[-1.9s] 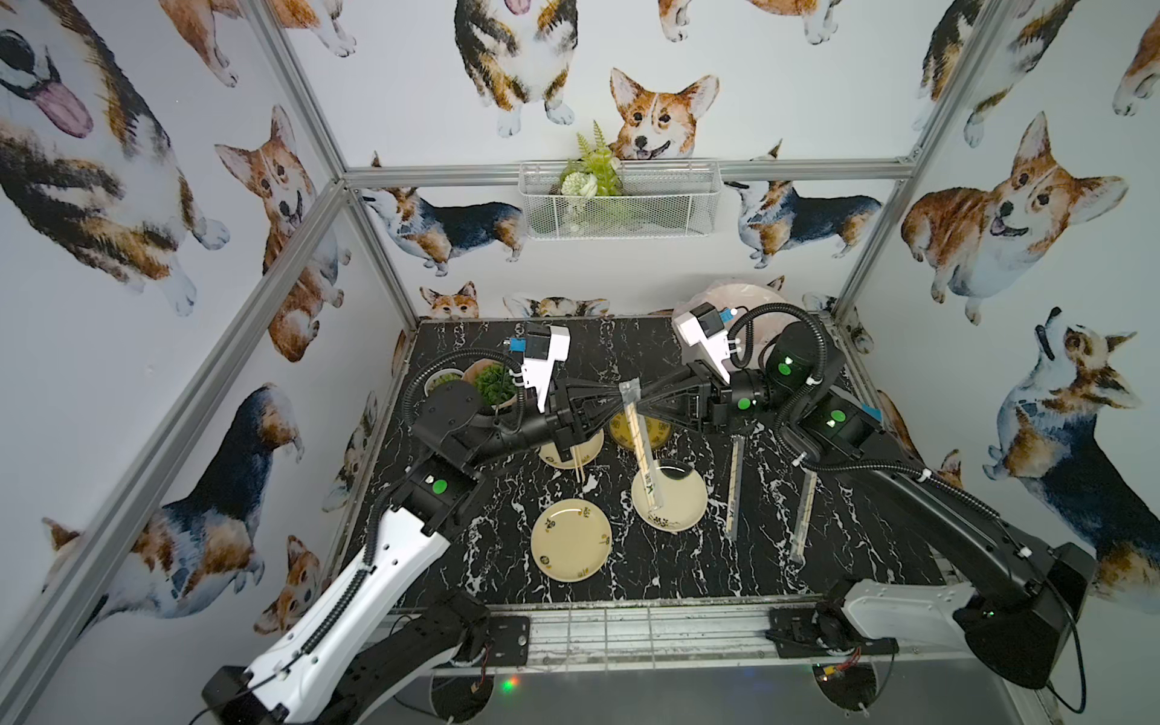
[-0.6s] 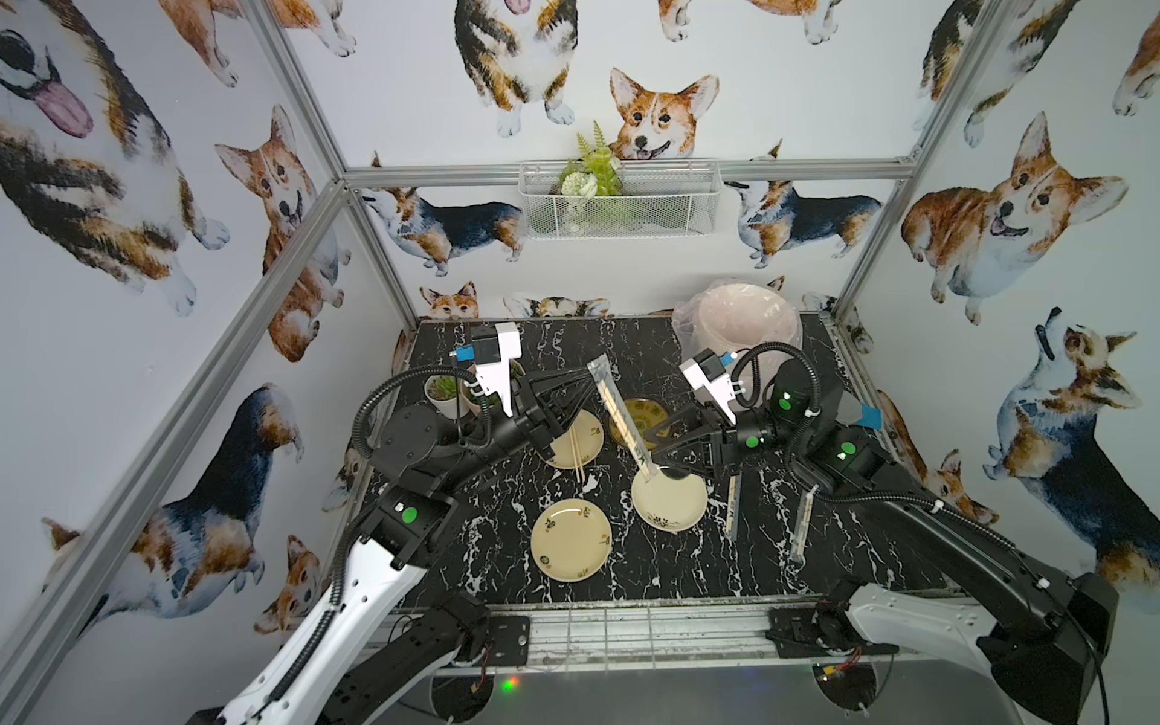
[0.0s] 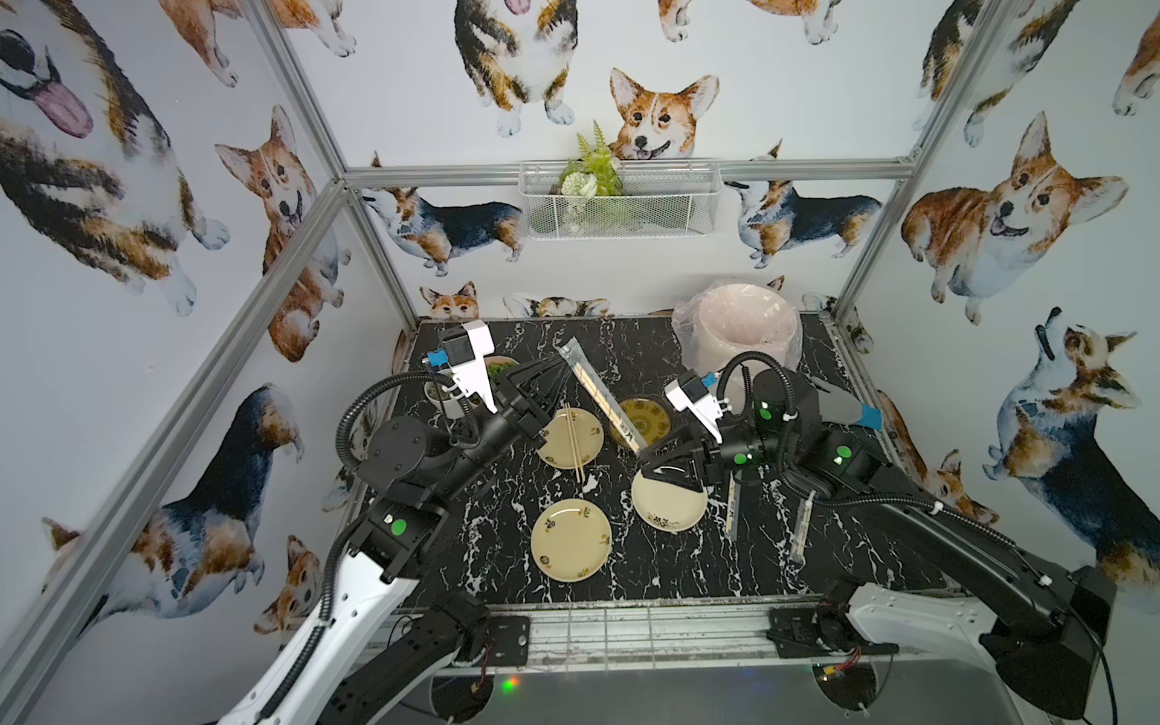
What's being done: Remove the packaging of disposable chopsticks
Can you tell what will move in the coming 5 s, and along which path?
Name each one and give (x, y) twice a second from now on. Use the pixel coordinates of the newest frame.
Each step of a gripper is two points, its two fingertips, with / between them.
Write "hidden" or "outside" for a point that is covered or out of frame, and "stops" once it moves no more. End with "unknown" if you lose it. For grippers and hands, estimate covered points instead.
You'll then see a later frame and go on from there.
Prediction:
pair of wooden chopsticks: (611, 410) (612, 410) (613, 411) (605, 408) (604, 406) (611, 405) (604, 390) (600, 384) (601, 375) (604, 386) (604, 395)
left gripper: (565, 353)/(569, 359) (567, 353)/(570, 359) (564, 356)/(568, 361) (553, 357)/(557, 362) (552, 355)/(555, 360) (574, 355)/(578, 360) (598, 361)/(602, 366) (609, 375)/(611, 381) (605, 379)/(608, 386) (545, 361)/(559, 372) (567, 355)/(578, 371)
right gripper: (638, 455)/(643, 473) (638, 451)/(642, 465) (639, 453)/(643, 462) (645, 461)/(649, 469) (645, 462)/(647, 471) (623, 446)/(623, 454) (620, 440)/(622, 449) (616, 437)/(618, 444) (614, 425)/(615, 432) (617, 433)/(619, 440) (620, 442)/(622, 450)

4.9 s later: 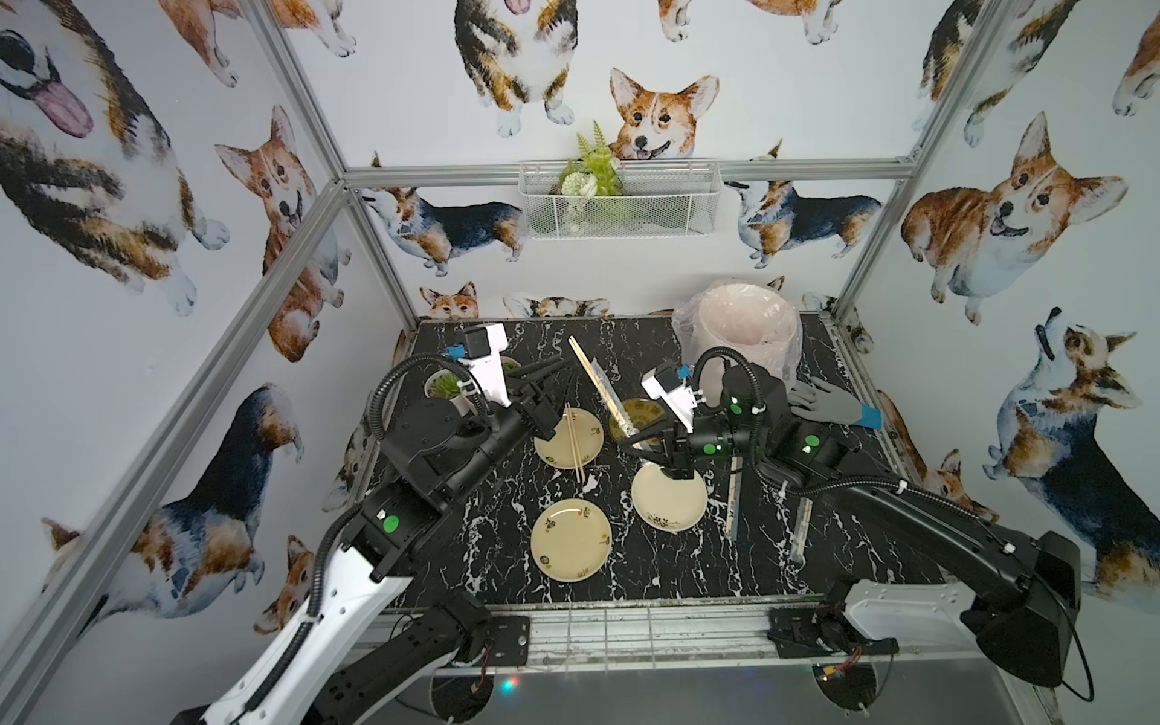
pair of wooden chopsticks: (604, 393) (605, 401) (605, 402) (611, 408) (619, 430) (620, 438) (612, 423) (604, 408) (597, 403) (562, 407) (536, 419)
clear plastic chopstick wrapper: (616, 406) (618, 415) (618, 417) (618, 417) (626, 440) (629, 449) (625, 440) (622, 431) (631, 446) (660, 397) (707, 333)
left gripper: (564, 355)/(576, 373) (578, 353)/(582, 361) (575, 353)/(578, 361) (585, 355)/(589, 362) (597, 367)/(599, 375) (599, 370)/(601, 379) (587, 361)/(590, 369) (575, 352)/(578, 359) (565, 350)/(569, 357) (523, 362)/(528, 368) (498, 378)/(503, 383)
right gripper: (620, 440)/(622, 448) (622, 449)/(623, 457) (622, 451)/(623, 459) (625, 420)/(629, 451) (623, 422)/(626, 439) (624, 428)/(626, 438) (629, 443)/(631, 454) (634, 459)/(636, 469) (641, 460)/(643, 468) (686, 402)/(687, 408) (737, 339)/(739, 345)

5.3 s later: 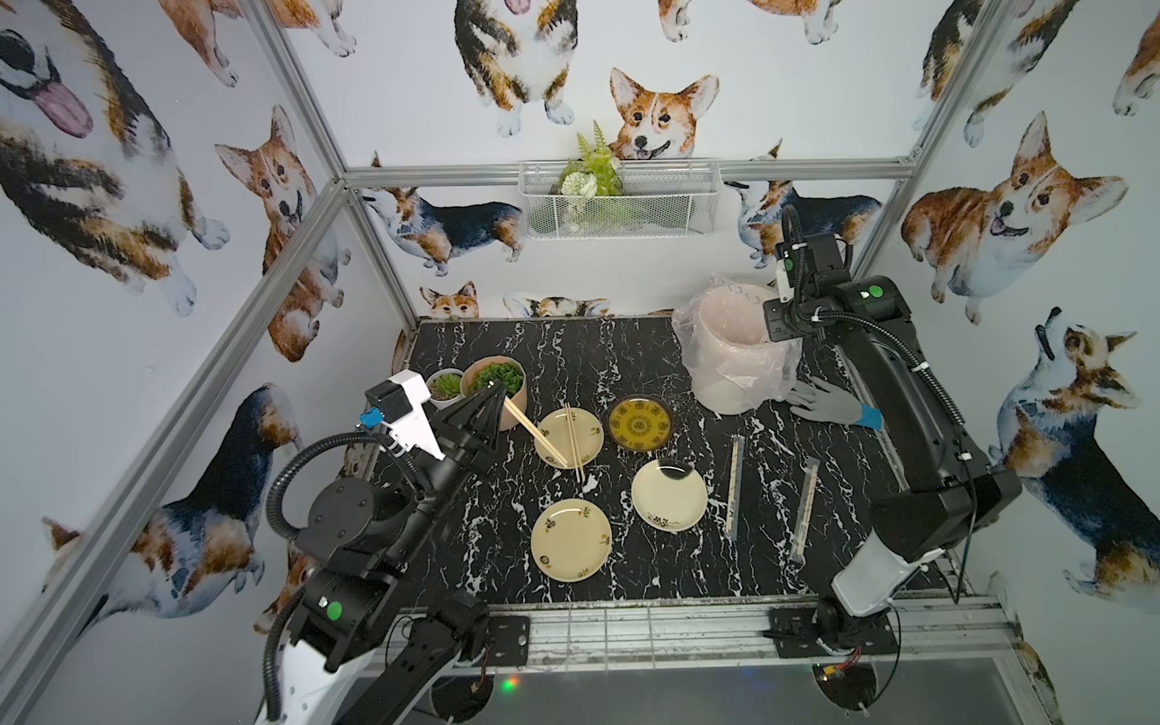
pair of wooden chopsticks: (531, 428) (536, 428) (541, 429) (546, 430) (551, 431) (549, 431) (551, 433) (558, 429) (592, 435) stops
left gripper: (497, 386)/(502, 391) (506, 384)/(511, 390) (510, 384)/(516, 390) (515, 384)/(521, 390) (520, 384)/(526, 390) (519, 384)/(524, 390) (520, 386)/(525, 391) (531, 380)/(536, 386) (573, 377)/(577, 384) (585, 377)/(589, 384) (583, 374)/(587, 382)
right gripper: (761, 315)/(765, 323) (736, 321)/(745, 328) (740, 318)/(750, 326) (744, 315)/(756, 324) (749, 312)/(761, 323) (765, 312)/(778, 323) (741, 308)/(754, 319) (722, 325)/(733, 341) (626, 389)/(633, 407) (594, 423)/(597, 432) (591, 431)/(594, 437)

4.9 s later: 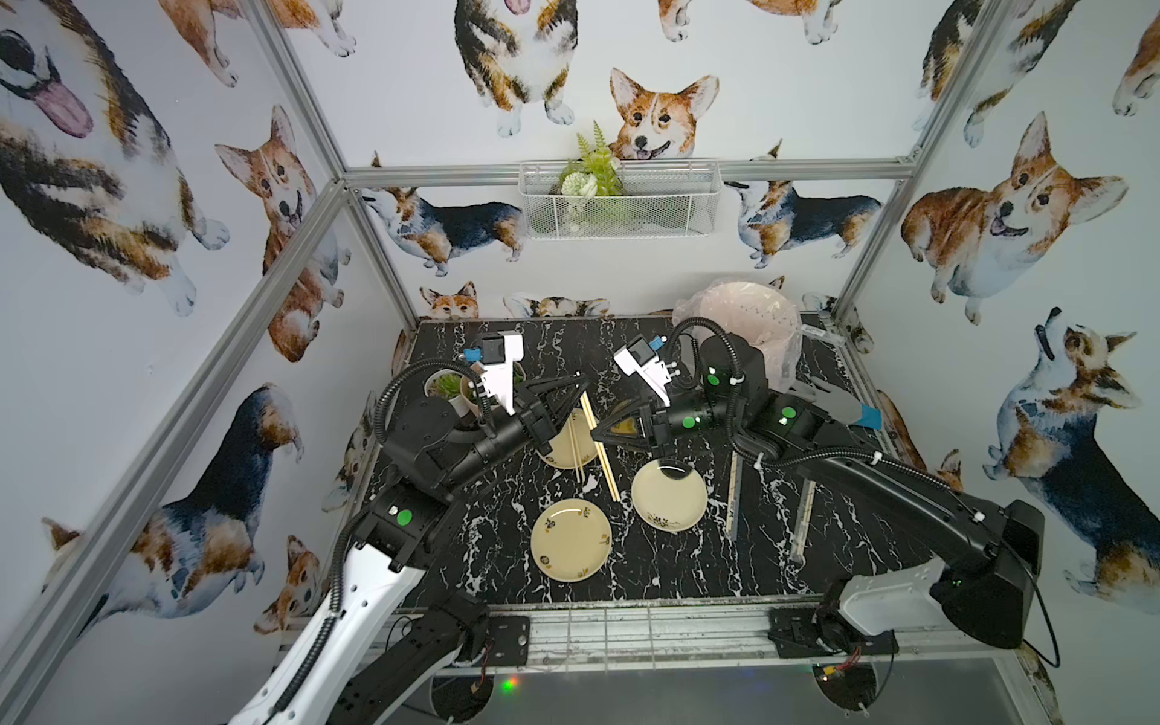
pair of wooden chopsticks: (598, 442) (598, 440) (598, 444) (605, 417) (621, 420) (637, 424) stops
left gripper: (584, 375)/(587, 382) (582, 372)/(585, 381) (576, 368)/(587, 382) (540, 368)/(556, 379) (535, 378)/(550, 384) (529, 387)/(544, 389) stops
right gripper: (591, 431)/(594, 437) (589, 430)/(593, 437) (587, 433)/(591, 440) (600, 413)/(602, 419) (617, 415)/(621, 418) (633, 416)/(639, 417) (642, 417)/(649, 417) (640, 417)/(649, 417) (638, 415)/(652, 413) (640, 406)/(660, 406) (634, 384)/(658, 386)

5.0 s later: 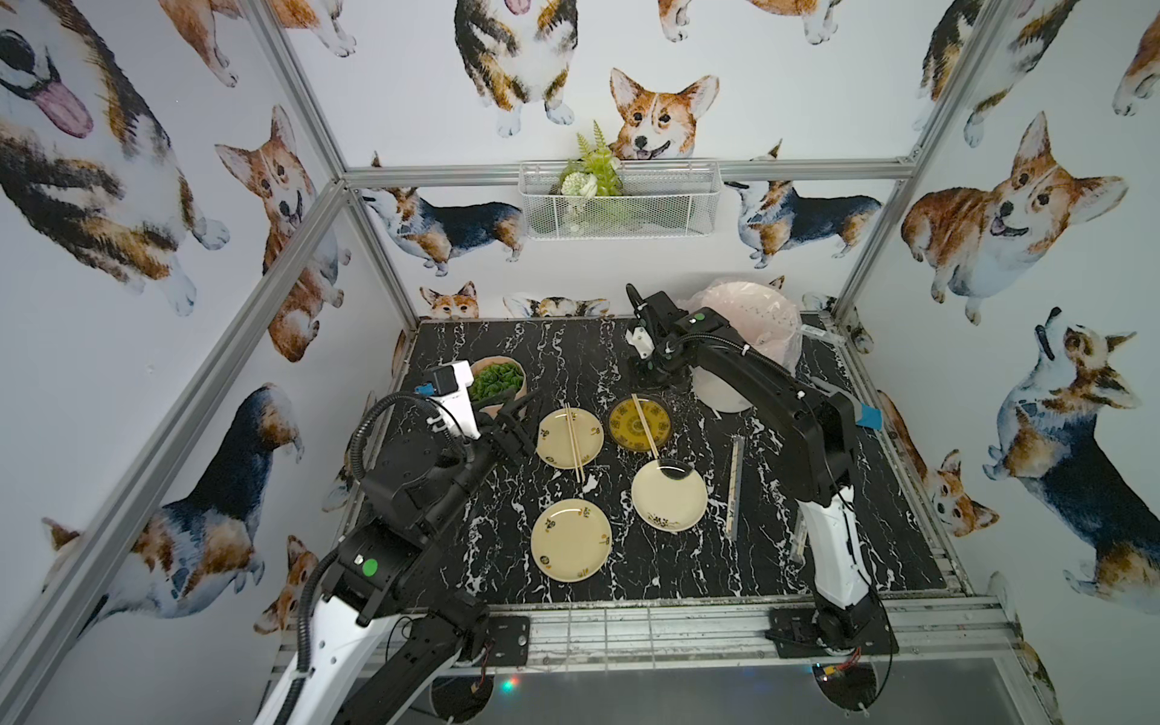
chopsticks in clear sleeve: (734, 488) (734, 488) (734, 488) (734, 488) (734, 488) (736, 486) (745, 493) (721, 506) (670, 482) (627, 459) (627, 451)
left gripper: (526, 393)/(540, 390) (529, 393)/(543, 390) (599, 395)/(593, 413) (633, 410)/(624, 428) (627, 419)/(618, 437) (622, 419)/(614, 437) (622, 417)/(614, 435) (636, 406)/(627, 424) (623, 398)/(625, 413) (612, 391)/(624, 401) (615, 385)/(631, 391)
right gripper: (634, 384)/(658, 386) (648, 368)/(662, 379) (729, 414)/(741, 433) (735, 477)/(749, 486) (723, 506)/(741, 507) (730, 507)/(741, 507) (739, 517)/(749, 518) (720, 529)/(723, 536) (672, 508)/(676, 515) (633, 490)/(636, 498) (616, 476)/(620, 485)

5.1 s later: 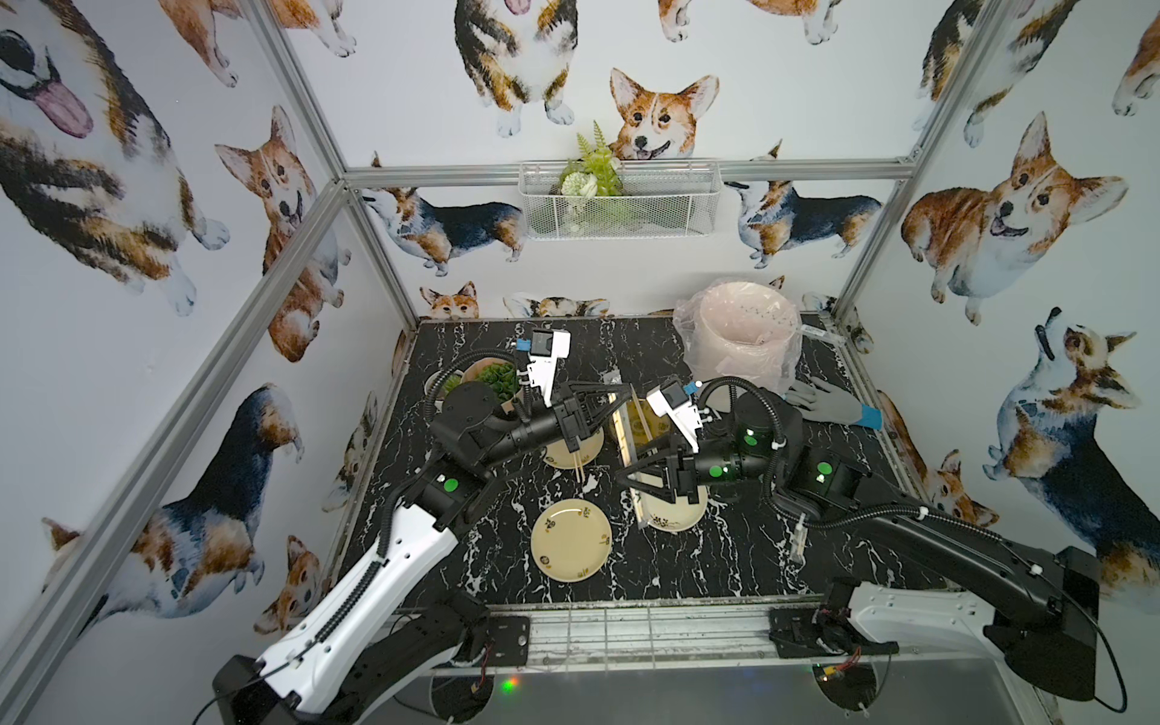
chopsticks in clear sleeve: (627, 449) (622, 446) (625, 443) (628, 447) (629, 455) (623, 451) (616, 441) (609, 430) (620, 402) (655, 382) (694, 372)
left gripper: (616, 384)/(633, 390) (609, 379)/(623, 384) (603, 372)/(612, 382) (601, 369)/(607, 382) (603, 371)/(607, 381) (589, 369)/(593, 378) (578, 369)/(581, 377) (571, 370)/(574, 377) (568, 370)/(577, 380) (583, 361)/(592, 369) (596, 344)/(605, 350)
right gripper: (613, 473)/(616, 482) (618, 484)/(622, 491) (622, 482)/(626, 490) (627, 485)/(631, 494) (630, 493)/(634, 502) (630, 489)/(632, 498) (621, 471)/(623, 480) (608, 447)/(611, 456) (614, 422)/(618, 428) (651, 407)/(655, 416) (692, 399)/(696, 411)

